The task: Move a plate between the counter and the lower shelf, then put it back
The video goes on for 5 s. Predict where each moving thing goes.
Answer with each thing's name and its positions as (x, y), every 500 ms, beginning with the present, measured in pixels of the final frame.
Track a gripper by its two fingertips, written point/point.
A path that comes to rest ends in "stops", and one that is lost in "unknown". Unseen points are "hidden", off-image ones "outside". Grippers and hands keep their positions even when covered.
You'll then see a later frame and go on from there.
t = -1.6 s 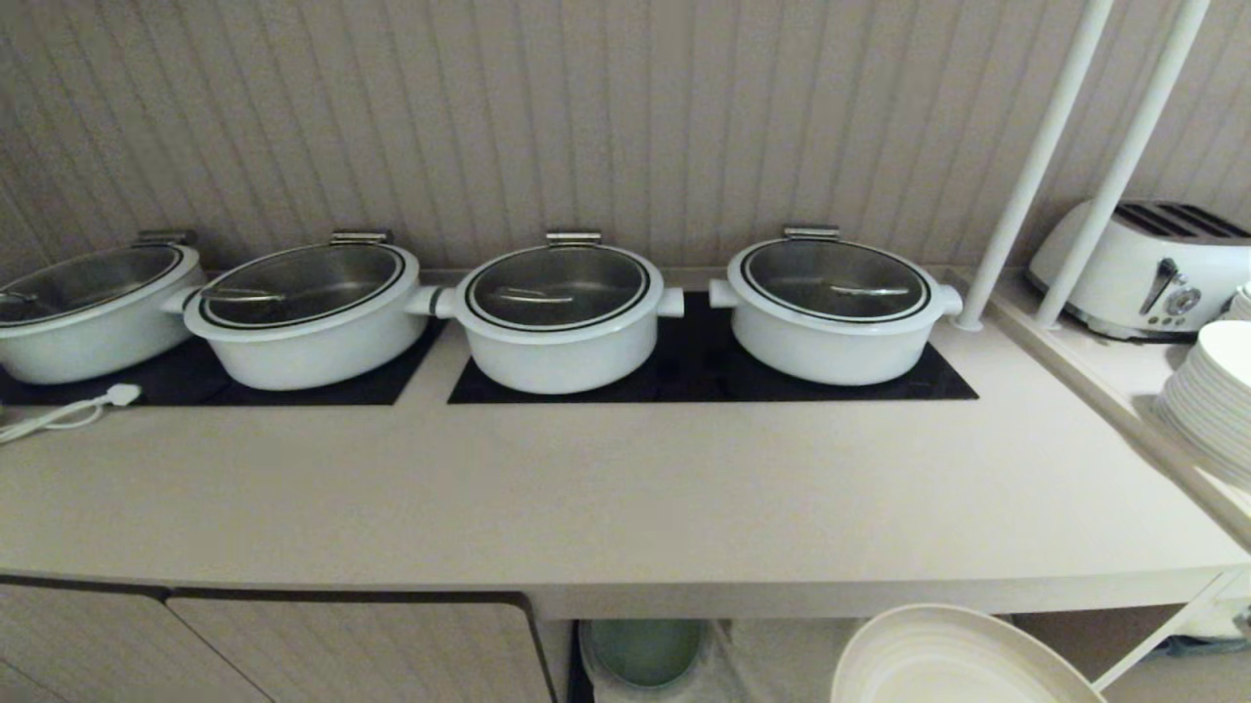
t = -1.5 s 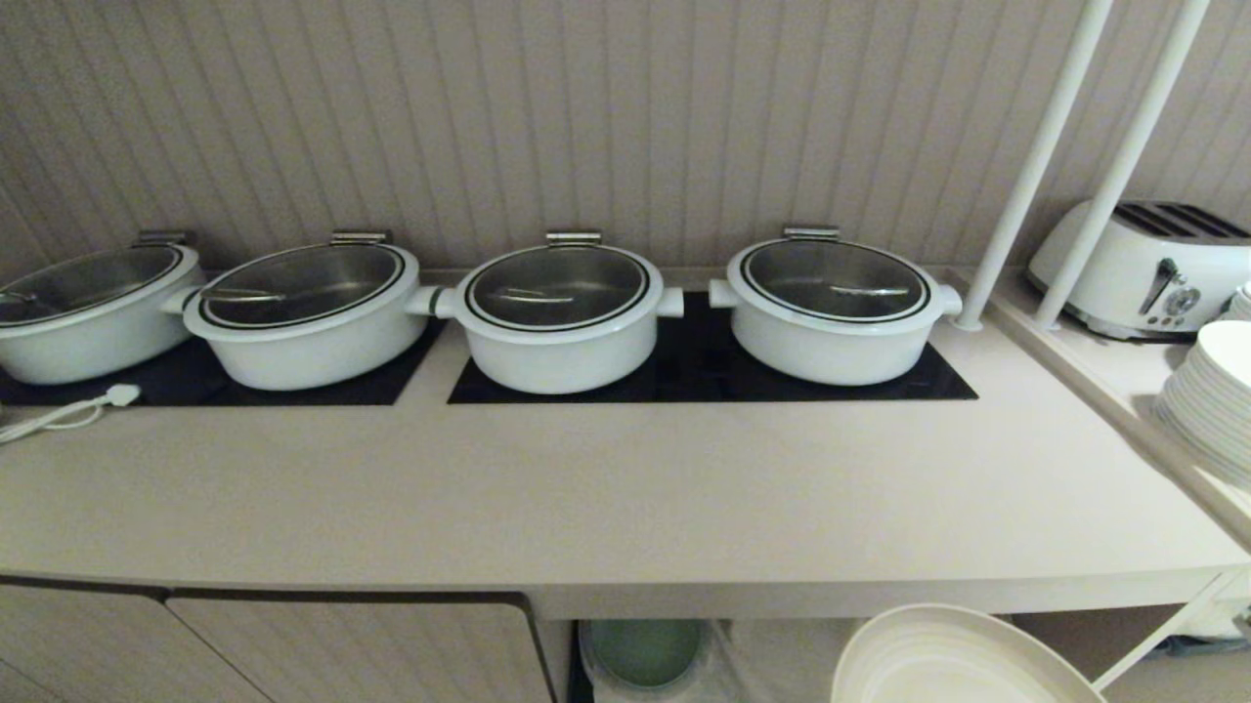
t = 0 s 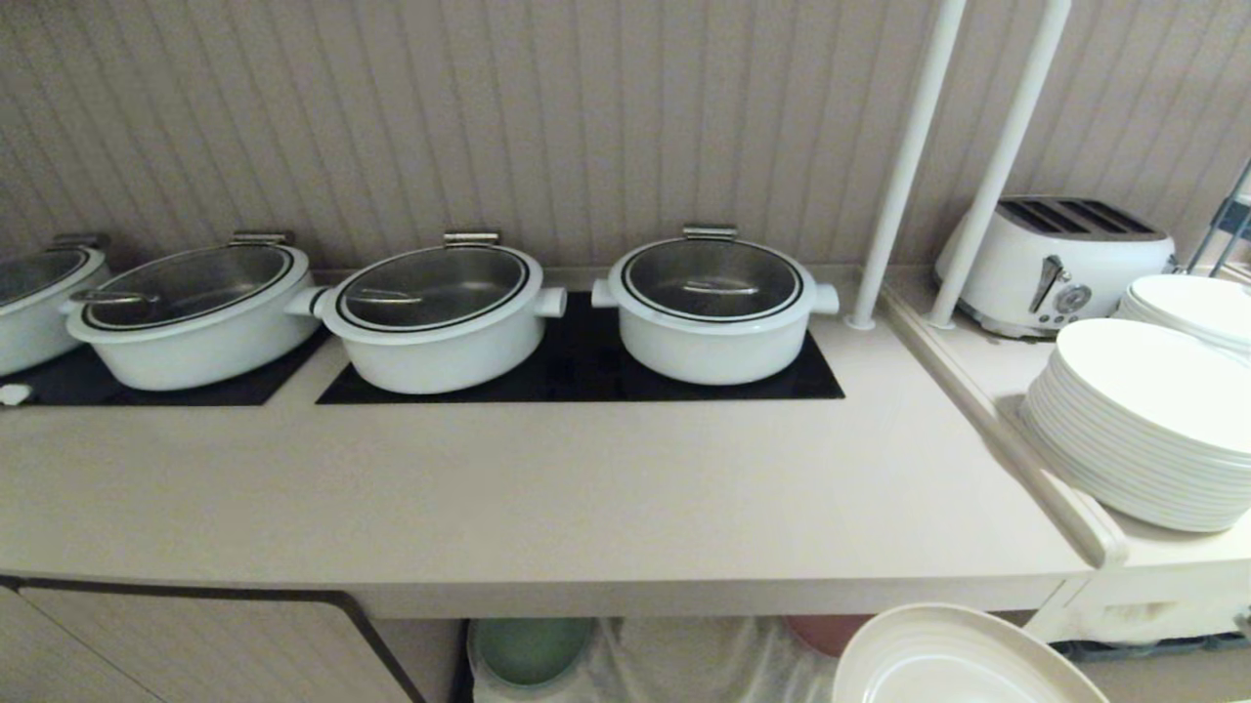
cream plate: (975, 701) (979, 701) (972, 701) (964, 685) (948, 639) (917, 590) (870, 534) (830, 501) (816, 491) stops
robot's right gripper: outside outside outside (1091, 691)/(1094, 691) (1069, 640)/(1072, 640) (1024, 580)/(1028, 581) (954, 515)/(957, 516) (904, 488)/(907, 489) (890, 482)/(893, 482) (889, 486)/(891, 486) (875, 482)/(906, 490)

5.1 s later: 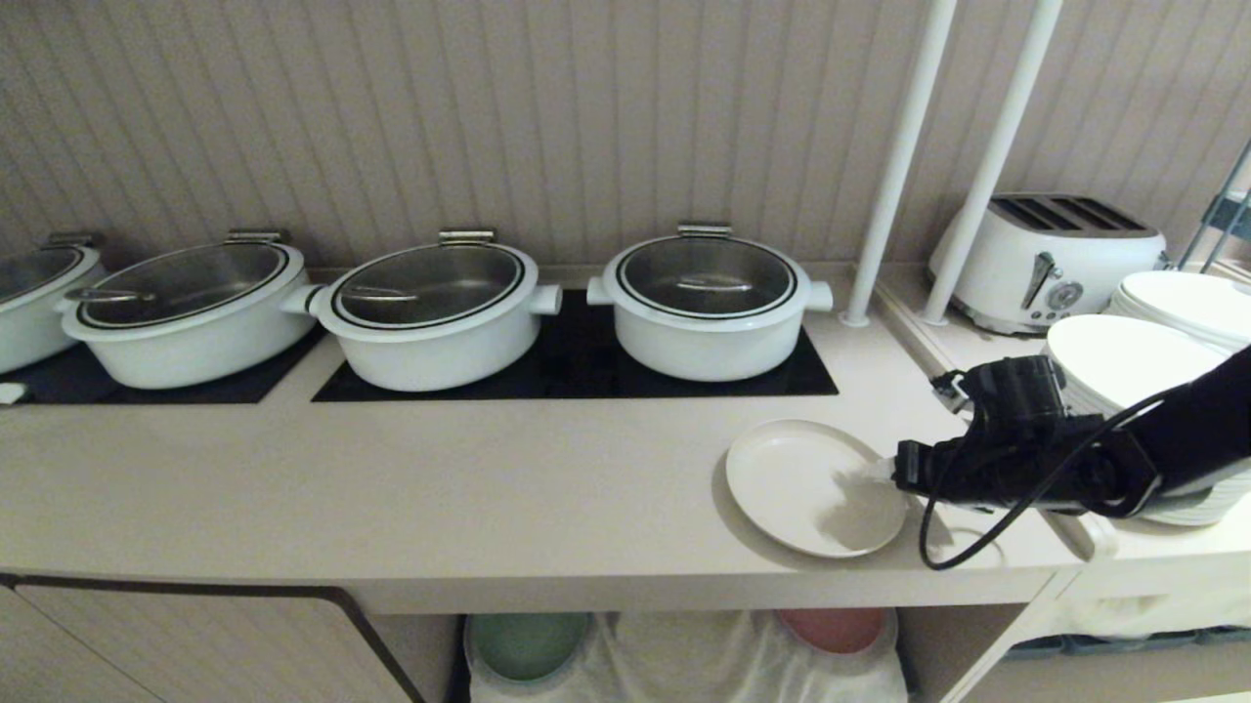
robot's right gripper: (870, 478)/(910, 490) (865, 465)/(924, 482) (881, 448)/(951, 469) (943, 469)/(978, 480) (1004, 480)/(1008, 481) (1044, 472)/(1047, 472) (1104, 605)/(1108, 604) (1171, 685)/(1175, 684) outside outside outside

